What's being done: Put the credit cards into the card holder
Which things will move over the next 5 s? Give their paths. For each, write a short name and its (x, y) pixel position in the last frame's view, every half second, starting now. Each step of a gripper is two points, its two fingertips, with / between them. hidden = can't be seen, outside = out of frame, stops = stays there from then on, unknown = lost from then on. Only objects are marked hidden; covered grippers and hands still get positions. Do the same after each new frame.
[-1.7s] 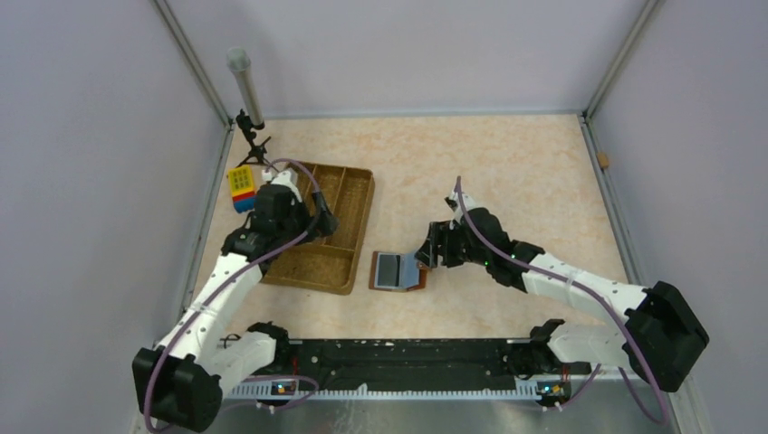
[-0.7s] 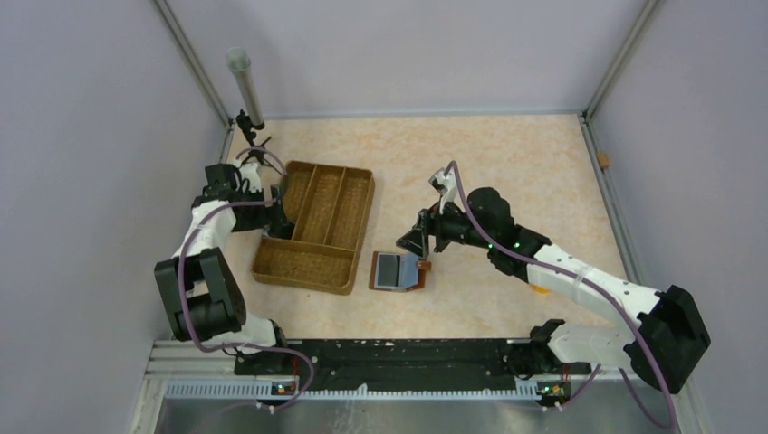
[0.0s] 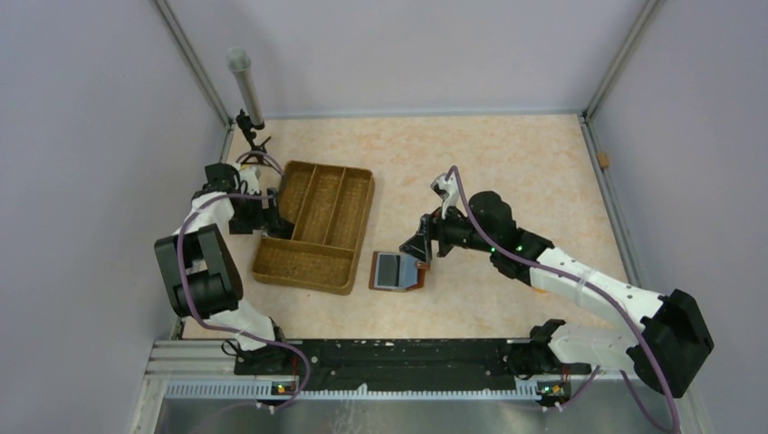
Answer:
robot's left gripper: (254, 232)/(281, 227) (244, 228)/(271, 223) (247, 227)/(265, 223) (245, 224)/(263, 219) (250, 230)/(275, 225) (245, 234)/(270, 229) (245, 230)/(260, 227) (246, 226)/(254, 225) (253, 224)/(253, 224) (261, 221)/(261, 221) (258, 219)/(262, 218)

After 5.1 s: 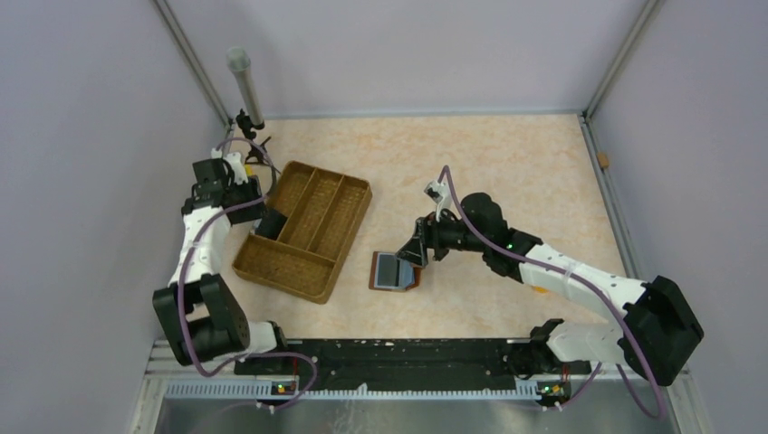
woven divided tray: (304, 231) (304, 231) (304, 231) (304, 231) (304, 231) (312, 232) (319, 234) stops
black credit card: (271, 224) (271, 224) (271, 224) (271, 224) (272, 224) (279, 225) (286, 225) (288, 225) (287, 215) (303, 211) (348, 223)
stack of dark cards: (269, 224) (269, 224) (269, 224) (269, 224) (270, 224) (276, 225) (284, 226) (285, 227) (284, 228) (284, 228) hidden
robot's left gripper: (249, 216)/(266, 212) (257, 202)/(269, 201) (264, 206)/(273, 205) (269, 211)/(277, 211) (272, 212)/(277, 213) (280, 213)/(283, 214) (289, 214)/(292, 214) (299, 215)/(303, 215) (300, 218)/(300, 218) (285, 190)/(285, 190) (344, 214)/(344, 214)

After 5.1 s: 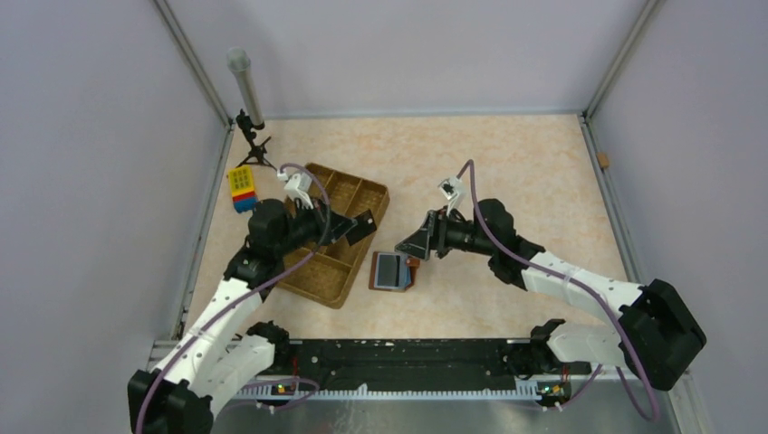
black credit card: (361, 227) (374, 232) (387, 238) (400, 243) (406, 272) (395, 268) (363, 245) (357, 244) (375, 258) (388, 256) (400, 253)
robot's left gripper: (356, 220)/(356, 220) (380, 221)/(380, 221) (385, 225)/(385, 225) (384, 241)/(401, 248) (396, 268)/(403, 276) (402, 277)/(402, 277) (363, 250)/(363, 250) (355, 249)/(355, 249) (374, 263)/(374, 263) (397, 277)/(397, 277) (400, 259)/(400, 259)
robot's right gripper: (395, 246)/(407, 241) (392, 231)/(399, 230) (394, 224)/(394, 224) (401, 240)/(401, 240) (404, 268)/(404, 268) (403, 267)/(404, 264) (410, 248)/(428, 248) (386, 258)/(413, 257) (411, 266)/(426, 265) (431, 278)/(436, 278) (428, 271)/(429, 271)

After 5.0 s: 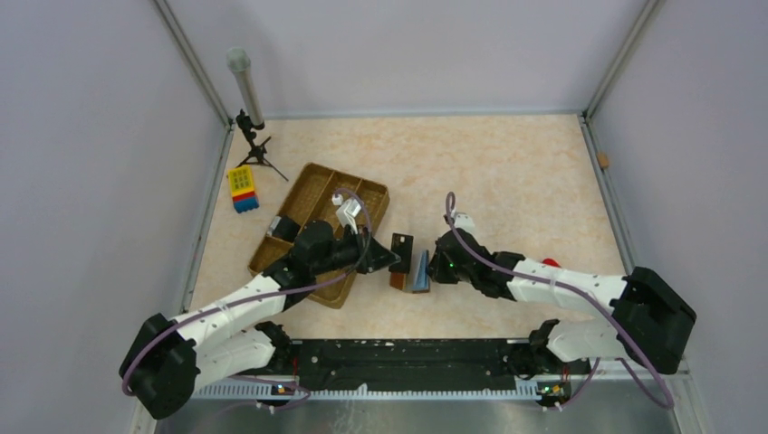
brown card holder with blue sleeves: (409, 272) (399, 269) (400, 272) (403, 274) (406, 275) (408, 276) (409, 276) (415, 276) (420, 277) stops
black credit card: (401, 253) (401, 249) (396, 257) (397, 266) (399, 273) (400, 276) (402, 275) (405, 275) (411, 277) stops
robot's left gripper: (400, 257)/(400, 257) (400, 254)/(400, 254) (394, 263)/(394, 263) (399, 270)/(399, 270) (400, 278)/(400, 278) (401, 279)/(401, 279) (403, 276)/(403, 276) (406, 278)/(406, 278) (415, 285)/(415, 285) (418, 283)/(418, 283) (420, 281)/(420, 281)
robot's right gripper: (427, 269)/(428, 269) (416, 259)/(417, 259) (417, 264)/(418, 264) (428, 269)/(428, 269) (434, 273)/(434, 273) (434, 274)/(435, 274) (435, 274)/(436, 274) (441, 275)/(442, 275) (449, 277)/(450, 277) stops

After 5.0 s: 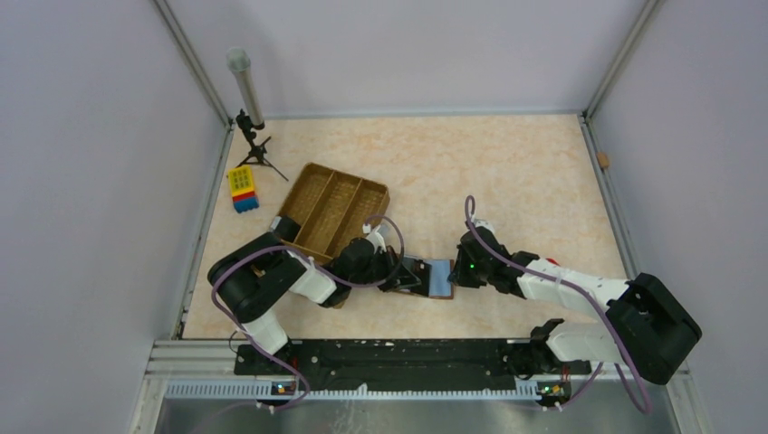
black credit card: (416, 277) (418, 275) (419, 273) (419, 273) (419, 275) (419, 275) (419, 275) (419, 276) (422, 277) (428, 278) (437, 277)
robot's left gripper: (421, 281)/(421, 281) (420, 276)/(420, 276) (423, 276)/(423, 276) (425, 276)/(425, 276) (426, 278)/(431, 276) (419, 275)/(429, 273) (411, 273)/(424, 272) (412, 277)/(425, 276) (421, 283)/(434, 284) (430, 280)/(444, 281) (436, 280)/(453, 284)

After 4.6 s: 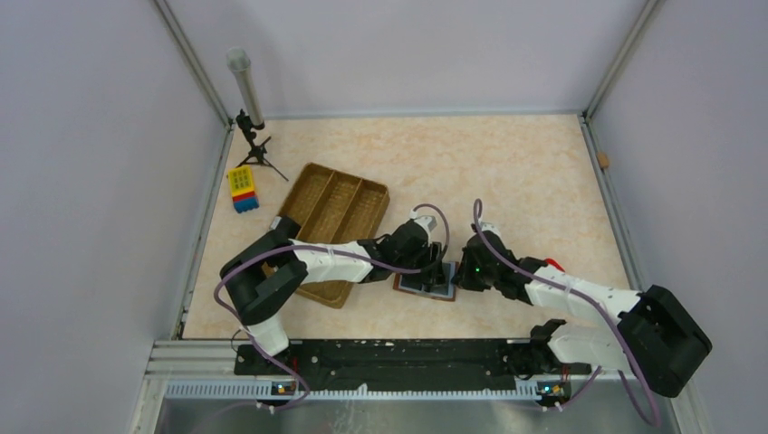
black credit card: (430, 278) (440, 277) (450, 276) (450, 276) (441, 277) (436, 277) (432, 277) (431, 277) (432, 277) (436, 277) (440, 277)
robot's left gripper: (431, 280)/(446, 282) (437, 280)/(454, 285) (435, 274)/(457, 283) (426, 282)/(438, 286) (430, 283)/(434, 284) (432, 284)/(432, 284) (431, 284)/(431, 284) (430, 284)/(430, 284) (431, 284)/(431, 284) (430, 284)/(430, 284) (412, 277)/(420, 279)
robot's right gripper: (453, 280)/(454, 281) (457, 277)/(457, 277) (464, 274)/(464, 274) (458, 272)/(459, 272) (447, 274)/(448, 274) (440, 273)/(441, 273) (437, 272)/(438, 272) (435, 272)/(436, 272) (435, 271)/(435, 272) (437, 270)/(438, 271) (456, 278)/(456, 278)

